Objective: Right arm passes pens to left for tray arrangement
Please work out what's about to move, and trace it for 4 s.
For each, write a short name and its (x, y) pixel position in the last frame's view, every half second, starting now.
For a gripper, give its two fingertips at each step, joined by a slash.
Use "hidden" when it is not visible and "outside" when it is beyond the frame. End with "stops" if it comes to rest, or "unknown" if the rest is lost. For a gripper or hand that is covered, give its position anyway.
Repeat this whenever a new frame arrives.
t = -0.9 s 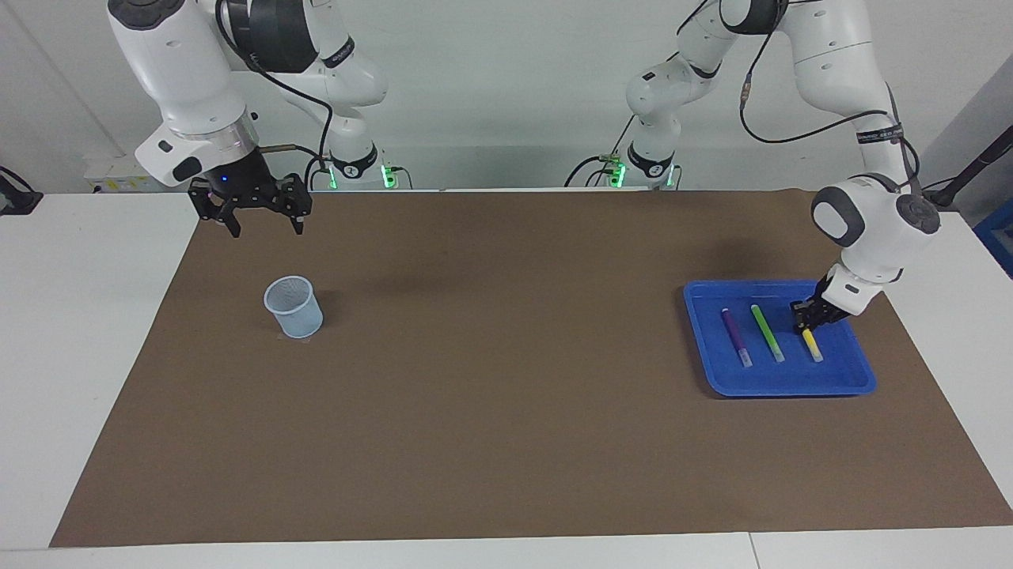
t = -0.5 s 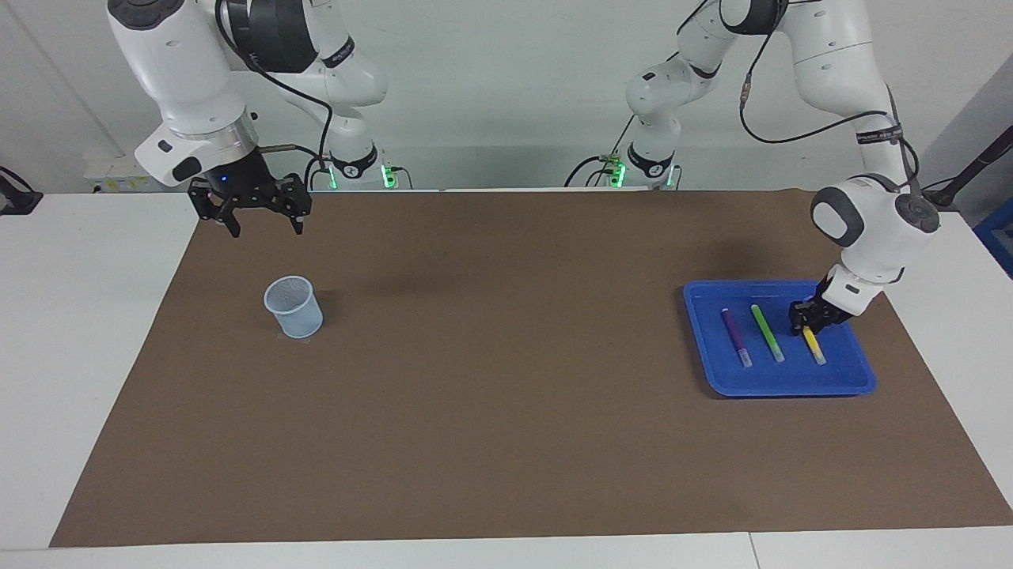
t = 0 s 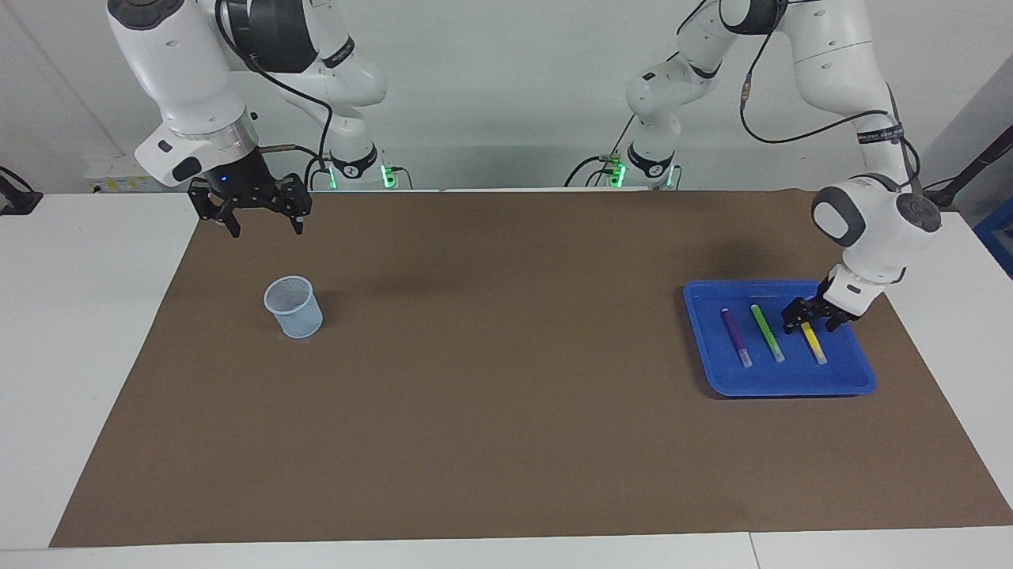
robot's left gripper: (789, 332)/(828, 329) (801, 325)/(844, 324) (779, 301)/(824, 297) (750, 285)/(795, 276) (749, 237)/(795, 228) (752, 211)/(800, 203) (750, 186)/(800, 180) (753, 196)/(801, 189) (756, 198)/(803, 189)

